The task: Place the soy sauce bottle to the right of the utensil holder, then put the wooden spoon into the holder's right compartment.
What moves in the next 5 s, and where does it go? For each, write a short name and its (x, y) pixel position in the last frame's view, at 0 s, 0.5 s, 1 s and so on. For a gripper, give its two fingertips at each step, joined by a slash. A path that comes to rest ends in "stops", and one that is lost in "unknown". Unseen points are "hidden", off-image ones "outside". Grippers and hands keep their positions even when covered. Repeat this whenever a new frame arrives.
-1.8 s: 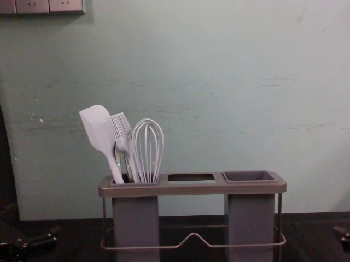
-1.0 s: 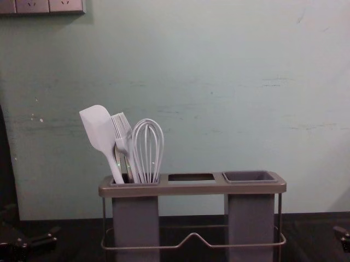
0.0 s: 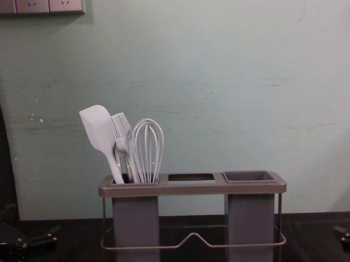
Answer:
robot's right gripper: (339, 234)/outside outside outside outside outside outside (341, 242)/outside (342, 237)/outside (343, 238)/outside (345, 236)/outside outside

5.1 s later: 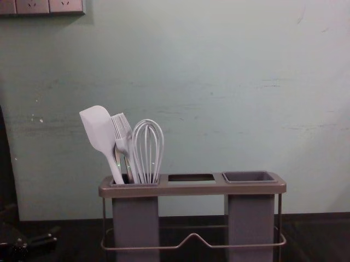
soy sauce bottle with red cap: hidden hidden hidden (345, 225) (332, 218) (318, 217) (307, 214) (305, 216) (304, 217) (303, 218) (302, 219)
robot's right gripper: outside outside outside (345, 172)/outside (314, 175)/(327, 169) (300, 174)/(313, 169) (290, 170)/(302, 165) (288, 173)/(301, 168) (286, 174)/(298, 169) (287, 168)/(305, 162) (291, 143)/(324, 132)

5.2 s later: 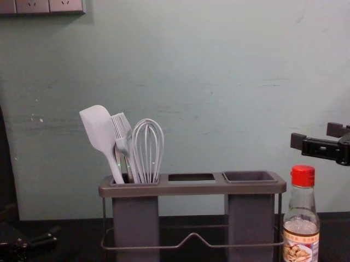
robot's right gripper: (294, 142)/(328, 129) (296, 145)/(332, 130) (293, 166)/(329, 146) (282, 198)/(318, 173) outside/(298, 234) outside outside outside outside outside outside

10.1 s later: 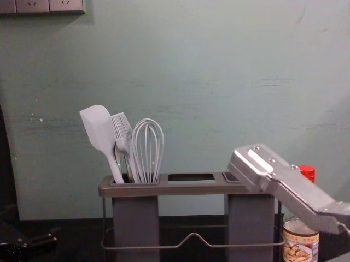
wooden spoon: hidden hidden (328, 258) (329, 241) (318, 214) (305, 186) (294, 162) (295, 162) (305, 145) (298, 112) (280, 86)
robot's right gripper: outside outside outside (297, 236)/(334, 204) (263, 179)/(300, 146) (250, 131)/(292, 101) (249, 120)/(291, 89) (249, 120)/(292, 89) (262, 108)/(307, 79) (262, 68)/(306, 39) (244, 43)/(282, 16)

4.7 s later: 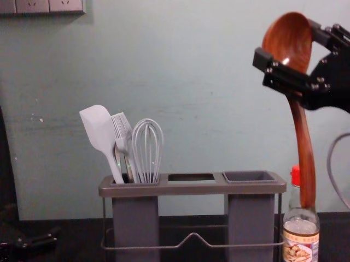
wooden spoon: (294, 98) (271, 78) (256, 82) (241, 86) (232, 99) (231, 123) (231, 143) (236, 157) (244, 165) (244, 172) (242, 179)
robot's right gripper: (257, 56)/(300, 28) (238, 41)/(275, 14) (224, 40)/(258, 16) (208, 47)/(241, 24) (199, 65)/(232, 42) (200, 90)/(233, 68) (202, 110)/(235, 87) (206, 126)/(239, 102) (218, 135)/(250, 111) (222, 136)/(261, 109) (230, 111)/(273, 83)

